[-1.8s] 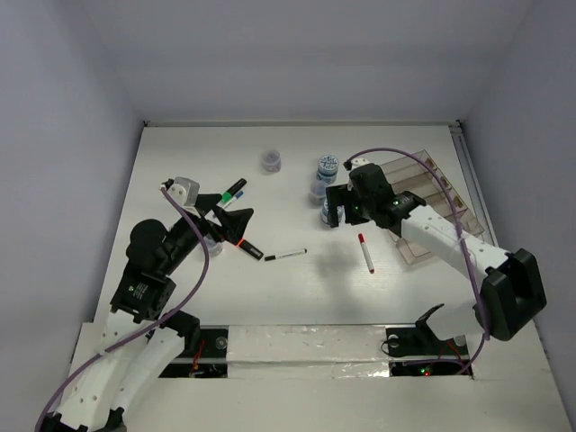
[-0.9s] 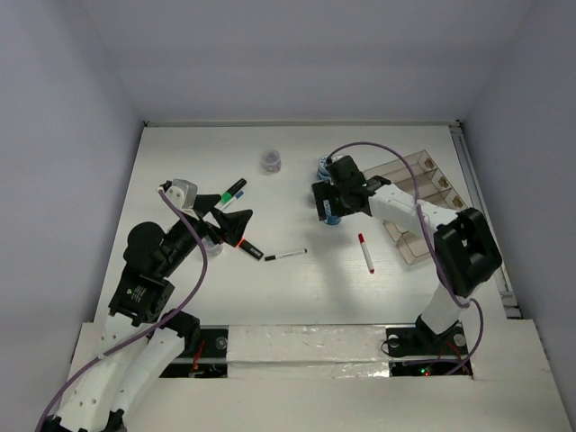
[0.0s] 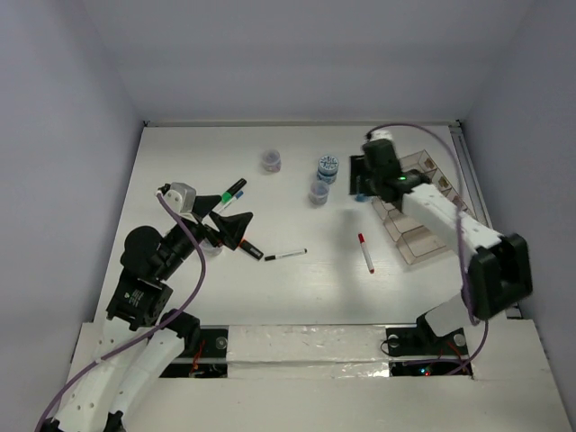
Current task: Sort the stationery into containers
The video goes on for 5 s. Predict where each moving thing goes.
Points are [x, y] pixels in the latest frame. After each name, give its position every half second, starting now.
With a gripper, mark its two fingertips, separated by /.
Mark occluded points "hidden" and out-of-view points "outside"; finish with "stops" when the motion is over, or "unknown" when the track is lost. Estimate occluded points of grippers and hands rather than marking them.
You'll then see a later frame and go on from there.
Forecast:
blue jar with patterned lid: [362, 189] [407, 197] [446, 203] [445, 205] [444, 206] [444, 206] hidden [445, 206] hidden [445, 206] [445, 206]
blue jar with patterned lid: [328, 168] [328, 168] [328, 168] [328, 168] [328, 168] [328, 168] [328, 168] [328, 168] [379, 170] [409, 206] [407, 217]
robot's left gripper: [221, 196]/[252, 212] [233, 202]/[262, 222] [234, 204]/[262, 225] [234, 204]/[262, 225] [234, 204]/[262, 223] [234, 203]/[263, 221] [231, 201]/[260, 218] stops
robot's right gripper: [356, 185]/[379, 184] [438, 192]/[459, 203] [443, 193]/[463, 204] [442, 190]/[462, 202] [430, 176]/[458, 190] [333, 157]/[361, 158] [318, 162]/[343, 162] [321, 164]/[341, 164] [381, 148]/[404, 153] [403, 198]/[426, 205] [403, 203]/[425, 210]

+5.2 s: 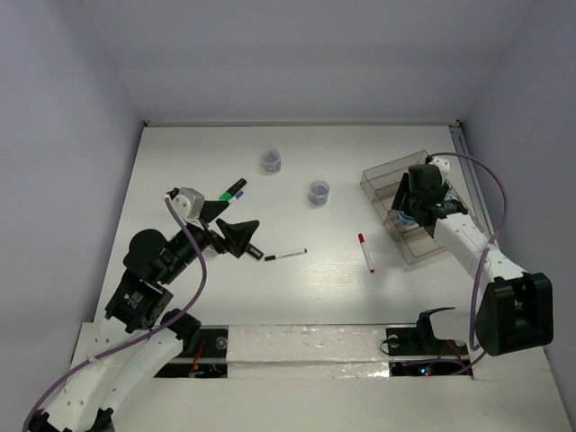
small clear jar with bluish contents: [319, 192] [319, 192] [319, 192] [319, 192] [320, 190] hidden [432, 179] [431, 181] [428, 184] [423, 187] [423, 187]
robot's left gripper: [229, 202]/[258, 220] [229, 202]/[259, 220] [230, 202]/[259, 219] [231, 202]/[260, 219] [231, 201]/[260, 218] [230, 201]/[259, 219] [230, 201]/[259, 219] [230, 201]/[259, 219] [230, 201]/[259, 219] [182, 200]/[217, 193] [133, 214]/[163, 190]
robot's right gripper: [402, 202]/[425, 209] [397, 199]/[427, 208] [324, 199]/[352, 194] [310, 197]/[335, 192] [312, 189]/[329, 186] [385, 151]/[405, 155] [428, 168]/[447, 177] [427, 174]/[445, 182] [411, 166]/[438, 177] [270, 213]/[292, 199] [209, 251]/[225, 229]

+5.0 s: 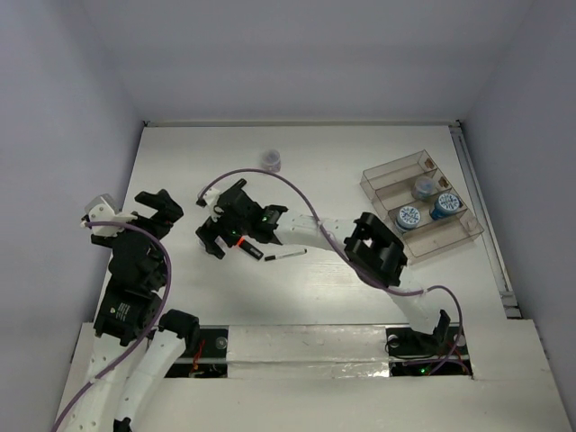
small clear jar: [211, 242] [211, 242] hidden hidden [410, 185] [411, 187] [413, 189] [409, 193] hidden [409, 193] [409, 193]
robot's left gripper: [133, 214]/[163, 190] [137, 212]/[168, 189] [142, 210]/[174, 189] [151, 207]/[185, 190] [154, 206]/[187, 191] [155, 206]/[189, 190] [156, 205]/[190, 190] [157, 205]/[191, 190] [158, 204]/[192, 190] [160, 202]/[194, 189] [164, 201]/[199, 189]
robot's right gripper: [208, 251]/[225, 229] [202, 250]/[216, 230] [226, 223]/[240, 209] [403, 153]/[423, 159] [402, 174]/[421, 180] [401, 181]/[420, 187] [411, 179]/[430, 186] [405, 174]/[432, 185] [320, 159]/[347, 157] [263, 167]/[287, 159] [260, 168]/[284, 159]

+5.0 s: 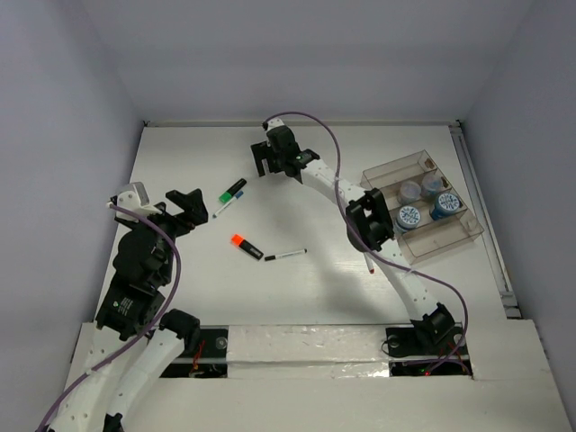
small clear jar: [271, 161] hidden hidden [396, 188] [392, 195] [388, 200] stops
orange-capped black highlighter: [248, 247] [248, 247] [248, 247] [248, 247] [248, 247] [248, 247] [248, 246] [248, 245] [245, 243] [292, 233] [412, 221]
robot's left gripper: [164, 201]/[199, 189] [165, 201]/[200, 189] [175, 199]/[210, 192] [184, 196]/[219, 194] [187, 196]/[222, 195] [187, 196]/[222, 195] [184, 195]/[219, 193] [178, 195]/[214, 191] [178, 195]/[214, 191] [179, 195]/[214, 192] [189, 197]/[224, 197]
robot's right gripper: [260, 168]/[284, 159] [265, 159]/[282, 154] [341, 141]/[362, 141] [390, 177]/[410, 182] [386, 184]/[405, 188] [381, 184]/[409, 191] [314, 189]/[340, 181] [242, 249]/[259, 231] [240, 244]/[244, 240] [286, 177]/[293, 175] [430, 194]/[437, 199]

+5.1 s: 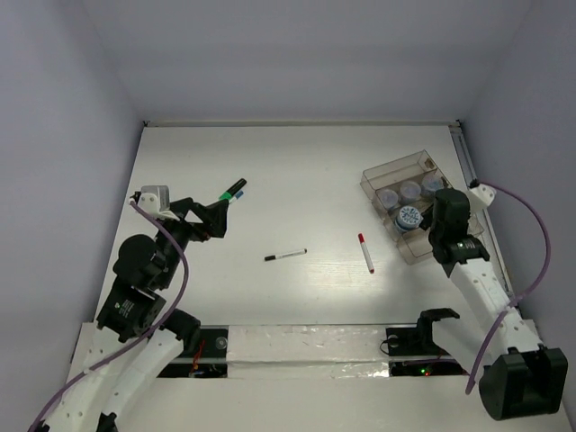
orange-capped black highlighter: [435, 219] [432, 237] [428, 242] [428, 242] hidden hidden [428, 242] stops
green-capped black highlighter: [233, 190] [233, 190] [233, 190] [233, 190] [233, 190] [233, 190] [233, 189] [229, 186] [235, 176] [273, 155] [307, 196]
robot's left gripper: [192, 197]/[226, 199] [196, 200]/[230, 204] [210, 198]/[244, 202] [238, 178]/[255, 179] [215, 198]/[233, 200] [224, 174]/[241, 177] [228, 184]/[241, 187] [231, 181]/[236, 182] [220, 165]/[226, 166] [272, 136]/[278, 137] [313, 191]/[317, 192]
robot's right gripper: [436, 206]/[443, 212] [438, 222]/[446, 231] [431, 208]/[449, 226] [346, 211]/[368, 212] [343, 223]/[364, 219] [338, 229]/[358, 224] [333, 234]/[352, 228] [330, 235]/[350, 229] [322, 238]/[342, 230] [317, 221]/[332, 211] [313, 218]/[327, 208]

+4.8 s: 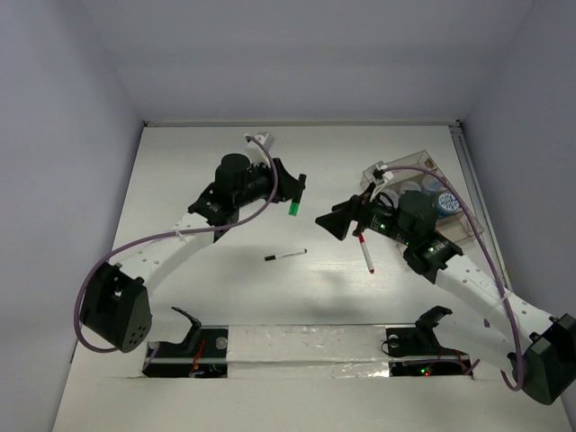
green-capped black highlighter: [298, 194] [318, 197] [324, 201] [325, 203] [386, 216] hidden [430, 246] [428, 247] stops
robot's left gripper: [298, 184]/[303, 184] [317, 185]/[322, 185] [322, 189]/[327, 189] [322, 192]/[328, 193] [272, 176]/[301, 181] [250, 217]/[280, 232] [246, 215]/[275, 234] [245, 215]/[274, 233] [234, 208]/[266, 221] [230, 206]/[262, 217] [231, 206]/[263, 217]
robot's right gripper: [315, 220]/[330, 209] [313, 216]/[325, 209] [314, 211]/[323, 206] [319, 205]/[324, 204] [349, 203]/[354, 203] [426, 219]/[431, 224] [432, 234]/[436, 239] [423, 222]/[443, 242] [351, 226]/[377, 226] [355, 248]/[368, 248] [361, 245]/[361, 245]

